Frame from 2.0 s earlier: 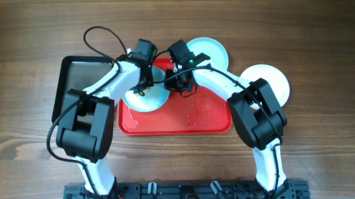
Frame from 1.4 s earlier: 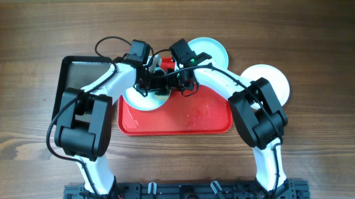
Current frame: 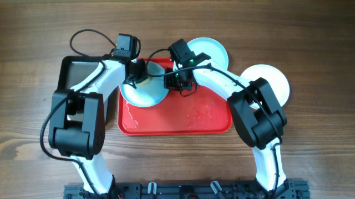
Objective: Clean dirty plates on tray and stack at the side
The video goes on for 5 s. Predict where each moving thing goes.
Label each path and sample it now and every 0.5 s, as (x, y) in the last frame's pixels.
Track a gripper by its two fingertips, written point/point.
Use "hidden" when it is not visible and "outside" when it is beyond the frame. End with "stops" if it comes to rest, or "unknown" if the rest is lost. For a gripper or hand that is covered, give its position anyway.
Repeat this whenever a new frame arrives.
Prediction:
light blue plate: (144, 84) (143, 99) (142, 97) (140, 86) (143, 85) (143, 87) (152, 83) (169, 67) (180, 57) (182, 54) (175, 59)
yellow-green sponge: (143, 81) (132, 106) (148, 110) (126, 93) (149, 88) (146, 84) (125, 78) (126, 71) stops
robot's left gripper: (138, 75)/(138, 75) (133, 102)/(133, 102) (148, 108)/(148, 108) (123, 86)/(123, 86) (153, 78)/(153, 78) (139, 75)/(139, 75) (125, 67)/(125, 66) (125, 63)/(125, 63) stops
robot's right gripper: (168, 87)/(168, 87) (165, 91)/(165, 91) (165, 91)/(166, 91) (164, 90)/(164, 90) (168, 88)/(168, 88) (167, 88)/(167, 88) (175, 91)/(176, 91) (197, 70)/(197, 70) (200, 59)/(200, 59) (198, 58)/(198, 58) (191, 65)/(191, 65)

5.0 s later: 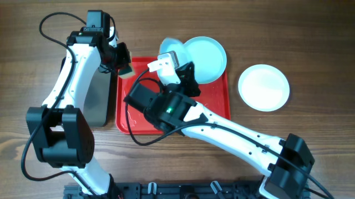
light blue plate: (175, 59) (198, 63) (234, 74) (264, 85) stops
mint green plate: (202, 60) (202, 60) (202, 60) (202, 60) (202, 60) (200, 62) (192, 73) (182, 87) (174, 96) (168, 85) (163, 78)
yellow-green sponge: (126, 71) (126, 71) (126, 71) (126, 71) (126, 71) (126, 71) (126, 71) (126, 71) (126, 71) (126, 71) (134, 74)
robot's right gripper: (191, 65)/(191, 65) (217, 63)/(217, 63) (282, 83)/(282, 83) (287, 98)/(288, 100) (255, 68)/(266, 74) (214, 71)/(223, 75) (216, 85)/(217, 85) (190, 91)/(200, 89) (190, 83)/(193, 81) (194, 86)/(194, 86) (185, 79)/(186, 79)

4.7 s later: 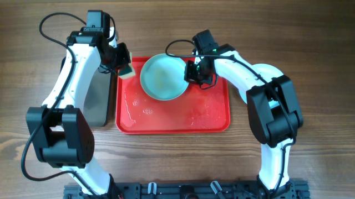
mint green plate: (165, 77) (162, 78) (160, 79) (161, 80) (159, 84) (158, 86) (153, 84) (151, 91) (151, 87) (152, 82) (152, 86)
yellow-green sponge: (126, 71) (139, 76) (146, 86) (166, 88) (154, 92) (161, 93) (159, 87) (159, 99) (155, 96) (152, 91) (159, 93)
robot's left gripper: (125, 64)/(125, 64) (136, 70)/(136, 70) (145, 78)/(145, 78) (168, 84)/(168, 84) (147, 73)/(147, 73) (164, 91)/(164, 91) (160, 77)/(160, 77) (153, 93)/(153, 93) (168, 84)/(168, 84) (141, 88)/(141, 88) (165, 84)/(165, 84)
robot's right gripper: (187, 81)/(188, 81) (185, 79)/(185, 79) (184, 80)/(184, 80) (184, 79)/(185, 79) (183, 80)/(183, 80) (181, 83)/(181, 84) (178, 85)/(178, 85) (175, 87)/(175, 87) (177, 85)/(178, 85) (175, 85)/(175, 85) (176, 87)/(176, 87)

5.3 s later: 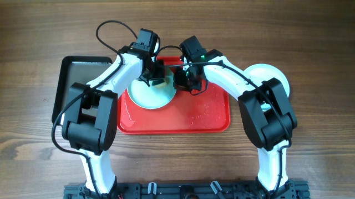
yellow-green sponge: (159, 82) (142, 95) (151, 90) (164, 83) (165, 87) (165, 90) (155, 92) (134, 92) (146, 87) (154, 94) (143, 83)
robot's left gripper: (159, 75)/(159, 75) (133, 91)/(133, 91) (166, 92)/(166, 92) (150, 77)/(150, 77) (148, 93)/(148, 93) (166, 84)/(166, 84) (164, 97)/(164, 97) (130, 86)/(130, 86) (156, 73)/(156, 73) (160, 94)/(160, 94) (135, 70)/(135, 70)

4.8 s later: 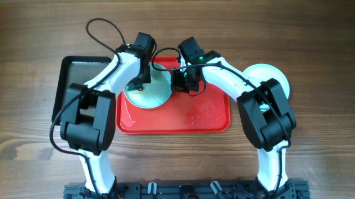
mint green plate: (148, 85) (149, 81) (147, 82) (146, 84) (150, 83) (163, 82) (185, 73) (202, 62) (204, 55) (206, 56) (197, 61)
yellow-green sponge: (134, 87) (160, 74) (141, 75) (129, 76) (128, 75) (128, 76) (128, 76) (128, 77) stops
robot's left gripper: (134, 81)/(134, 81) (161, 70)/(161, 70) (144, 80)/(144, 80) (126, 69)/(126, 69) (126, 69)/(126, 69) (126, 69)/(126, 69) (125, 69)/(125, 69) (123, 72)/(123, 72) (126, 72)/(126, 72) stops
robot's right gripper: (173, 89)/(173, 89) (173, 89)/(173, 89) (173, 89)/(173, 89) (171, 81)/(176, 82) (165, 85)/(167, 85) (174, 88)/(175, 88) (207, 71)/(207, 71) (229, 64)/(230, 64) (221, 58)/(222, 58) (222, 60)/(223, 60) (216, 66)/(217, 66)

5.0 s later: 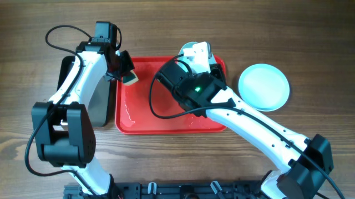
mint green plate: (197, 61) (203, 58) (209, 55) (215, 53) (231, 64) (248, 75) (262, 85) (263, 86) stops
yellow-green sponge: (130, 78) (130, 78) (130, 78) (130, 78) (130, 78) (130, 78) (129, 78) (105, 84) (83, 89) (83, 95) (84, 98)
robot's left gripper: (127, 71)/(127, 71) (127, 71)/(127, 71) (127, 71)/(127, 71) (127, 71)/(127, 71) (127, 71)/(127, 71) (127, 71)/(127, 71) (127, 71)/(127, 71) (112, 71)/(112, 71) (81, 80)/(81, 80) (67, 89)/(92, 83) (85, 76)/(109, 72)
robot's right gripper: (216, 66)/(217, 66) (217, 68)/(217, 68) (234, 58)/(234, 58) (230, 52)/(231, 52) (227, 63)/(227, 63) (281, 73)/(282, 73) (285, 97)/(286, 97) (259, 70)/(275, 79) (212, 68)/(232, 70) (214, 76)/(233, 77) (221, 85)/(230, 84)

